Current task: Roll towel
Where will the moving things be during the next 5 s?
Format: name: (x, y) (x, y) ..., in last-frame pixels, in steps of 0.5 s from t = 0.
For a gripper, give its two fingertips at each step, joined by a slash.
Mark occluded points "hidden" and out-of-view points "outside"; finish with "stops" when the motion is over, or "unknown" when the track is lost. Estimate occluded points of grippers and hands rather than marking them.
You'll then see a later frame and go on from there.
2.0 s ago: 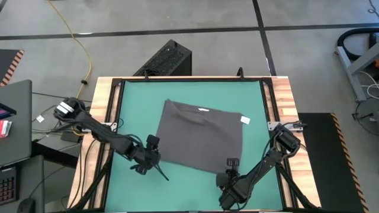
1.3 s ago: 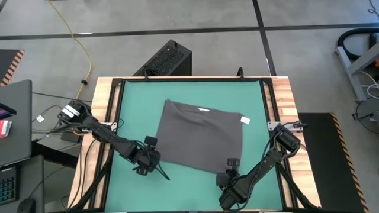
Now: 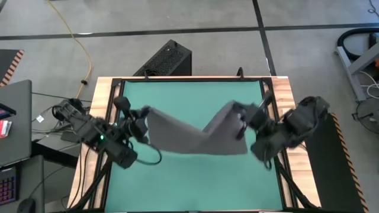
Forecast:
grey towel: (197, 136) (189, 80) (190, 86) (194, 114) (195, 137) (194, 143) stops
robot's left gripper: (151, 107)/(151, 107) (139, 67)/(139, 67) (153, 72)/(153, 72) (158, 120)/(158, 120) (155, 149)/(155, 149) (152, 154)/(152, 154) (152, 156)/(152, 162) (171, 172)/(170, 177) (183, 169)/(183, 172) (186, 173)/(186, 173) (185, 174)/(185, 174)
robot's right gripper: (232, 101)/(232, 101) (239, 67)/(239, 67) (231, 72)/(231, 72) (225, 128)/(225, 128) (218, 173)/(218, 172) (215, 180)/(215, 180) stops

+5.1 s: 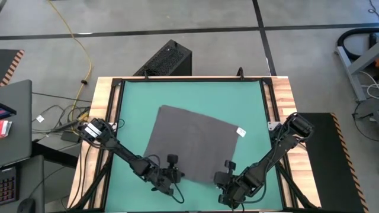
grey towel: (191, 144) (187, 145) (182, 143) (181, 142) (180, 142) (179, 141) (178, 141) (176, 140) stops
robot's left gripper: (185, 175)/(185, 175) (183, 174)/(183, 174) (182, 174)/(182, 174) (182, 174)/(182, 174) (179, 172)/(179, 172) (162, 163)/(162, 163) (164, 166)/(164, 166) (164, 166)/(164, 166) (164, 167)/(164, 167) (164, 168)/(164, 168) (147, 166)/(147, 166)
robot's right gripper: (215, 183)/(215, 183) (201, 175)/(201, 175) (183, 161)/(183, 161) (175, 160)/(175, 160) (176, 161)/(176, 161) (177, 162)/(177, 161) (174, 162)/(174, 162) (167, 161)/(167, 161) (158, 160)/(158, 160) (158, 161)/(158, 161) (160, 163)/(160, 163)

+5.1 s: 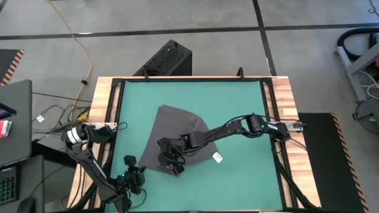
robot's left gripper: (145, 164)/(145, 164) (146, 165)/(146, 165) (147, 165)/(147, 165) (147, 165)/(147, 165) (148, 164)/(148, 164) (148, 164)/(148, 164) (147, 168)/(147, 168) (152, 171)/(152, 171) (154, 171)/(154, 171) (155, 171)/(155, 171) (157, 174)/(157, 174)
robot's right gripper: (160, 164)/(160, 163) (160, 165)/(160, 165) (154, 167)/(154, 167) (152, 168)/(152, 167) (147, 164)/(147, 164) (150, 166)/(149, 166) (151, 167)/(148, 163) (153, 165)/(148, 156) (172, 168)/(167, 159) (192, 164)/(189, 155) (192, 172)/(189, 163)

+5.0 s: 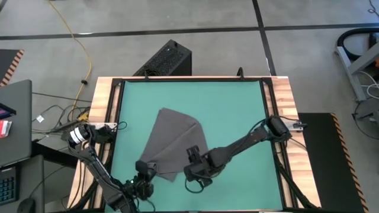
grey towel: (174, 144) (174, 144) (174, 144) (174, 144) (172, 145) (170, 145) (168, 145) (164, 144) (162, 146) stops
robot's left gripper: (157, 174)/(157, 174) (170, 183)/(170, 183) (174, 177)/(174, 177) (170, 177)/(170, 177) (168, 178)/(168, 178) (166, 179)/(166, 179) stops
robot's right gripper: (192, 172)/(189, 163) (197, 175)/(195, 166) (199, 176)/(197, 167) (199, 175)/(197, 166) (195, 170)/(192, 161) (192, 162)/(191, 159) (186, 152)/(186, 152) (170, 139)/(170, 139) (160, 127)/(160, 127) (156, 116)/(156, 116) (155, 119)/(154, 116)

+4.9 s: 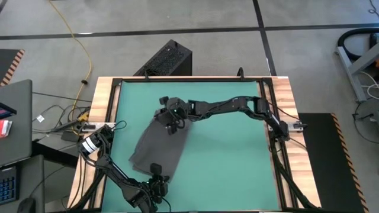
robot's left gripper: (165, 177)/(165, 177) (165, 177)/(165, 177) (163, 176)/(163, 176) (163, 176)/(163, 176) (163, 177)/(163, 177) (163, 177)/(163, 177) (165, 177)/(165, 177) (169, 176)/(169, 176) (189, 177)/(189, 177) (146, 182)/(146, 182) (140, 180)/(140, 180)
robot's right gripper: (155, 118)/(154, 115) (165, 120)/(163, 113) (193, 128)/(192, 122) (188, 132)/(187, 123) (185, 127)/(184, 123) (182, 117)/(182, 114) (179, 112)/(178, 103) (195, 144)/(191, 133) (214, 179)/(210, 167) (178, 184)/(176, 173) (151, 181)/(150, 171)

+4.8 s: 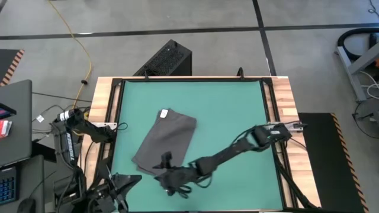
grey towel: (165, 146) (165, 146) (165, 146) (165, 146) (165, 146) (165, 147) (166, 154) (168, 160) (170, 162) stops
robot's left gripper: (141, 178)/(141, 178) (138, 182)/(138, 182) (138, 181)/(138, 181) (138, 181)/(138, 181) (138, 181)/(138, 181) (139, 180)/(139, 180) (141, 180)/(141, 180) (147, 180)/(147, 180) (153, 199)/(153, 199) (151, 202)/(151, 202) (151, 188)/(149, 194)
robot's right gripper: (155, 180)/(153, 169) (152, 178)/(151, 168) (154, 176)/(154, 167) (155, 175)/(155, 169) (157, 171)/(157, 170) (158, 174)/(158, 174) (159, 179)/(159, 179) (170, 195)/(170, 194) (175, 192)/(175, 192) stops

